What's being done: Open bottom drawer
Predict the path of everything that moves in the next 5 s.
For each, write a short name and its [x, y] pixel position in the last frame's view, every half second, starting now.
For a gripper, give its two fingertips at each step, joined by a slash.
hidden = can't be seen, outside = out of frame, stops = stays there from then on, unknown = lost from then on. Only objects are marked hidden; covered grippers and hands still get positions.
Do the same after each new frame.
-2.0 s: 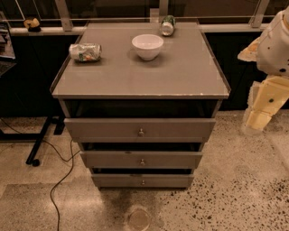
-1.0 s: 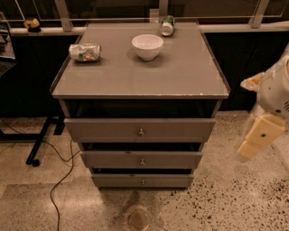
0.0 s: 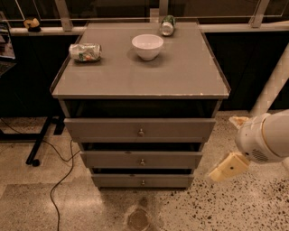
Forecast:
robot gripper with yellow fingers: [229, 119]/[209, 179] [225, 128]/[202, 183] [221, 132]/[200, 184] [218, 142]/[191, 191] [214, 152]/[182, 195] [204, 157]/[183, 182] [193, 166]/[190, 171] [192, 167]/[191, 170] [192, 167]/[191, 170] [187, 169]/[185, 172] [182, 171]/[180, 174]

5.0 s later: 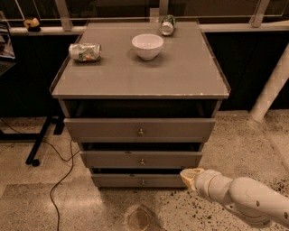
robot gripper with yellow fingers: [182, 171]/[180, 174] [180, 175]/[178, 177] [179, 176]/[178, 178] [178, 181]/[177, 183] [175, 184]/[173, 186] [171, 185]/[170, 186] [171, 184]/[169, 185] [168, 177]/[166, 179] [167, 175]/[166, 176] [170, 174]/[168, 176] [173, 174]/[172, 175]

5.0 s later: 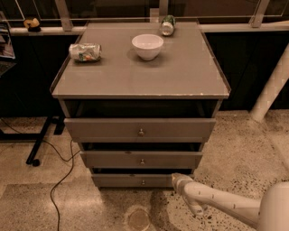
robot gripper with yellow fingers: [173, 174]/[172, 175] [175, 174]/[174, 175] [177, 173]/[176, 175] [176, 172]/[175, 174] [175, 171]/[174, 173] [175, 170]/[173, 172] [174, 171]/[173, 172] [176, 173]/[175, 175] [179, 176]/[177, 177] [179, 180]/[177, 181] [178, 179]/[176, 181]

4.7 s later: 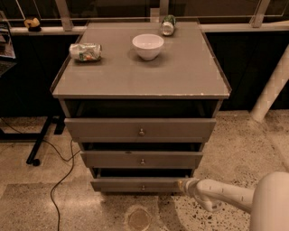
robot gripper with yellow fingers: [179, 181]/[177, 183] [177, 178]/[176, 180] [175, 175]/[174, 177] [174, 173]/[172, 175] [172, 173]/[171, 175] [171, 173]/[170, 175] [171, 175]/[170, 176] stops

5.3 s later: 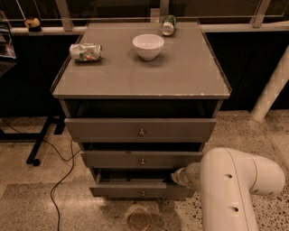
gray wooden drawer: [143, 183] [143, 183] [143, 184] [143, 186] [143, 187] [143, 187] [143, 187] [143, 188] [143, 191] [143, 193] [143, 194]
robot gripper with yellow fingers: [172, 174]/[171, 176] [173, 176]/[172, 178] [173, 179]/[172, 181] [175, 183]/[174, 185] [173, 184]/[172, 186] [171, 183]/[170, 185] [171, 183]/[170, 185] [171, 187]/[170, 189] [172, 191]/[171, 193] [173, 196]/[172, 198] [173, 198]/[173, 200]

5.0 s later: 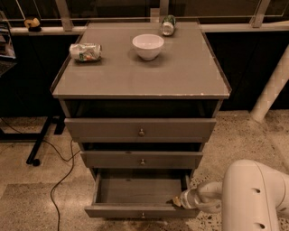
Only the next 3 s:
robot gripper with yellow fingers: [173, 198]/[173, 200] [173, 198]/[173, 201] [174, 199]/[173, 202] [175, 202]/[174, 205] [175, 204]/[174, 206] [176, 203]/[175, 205] [177, 196]/[176, 198]

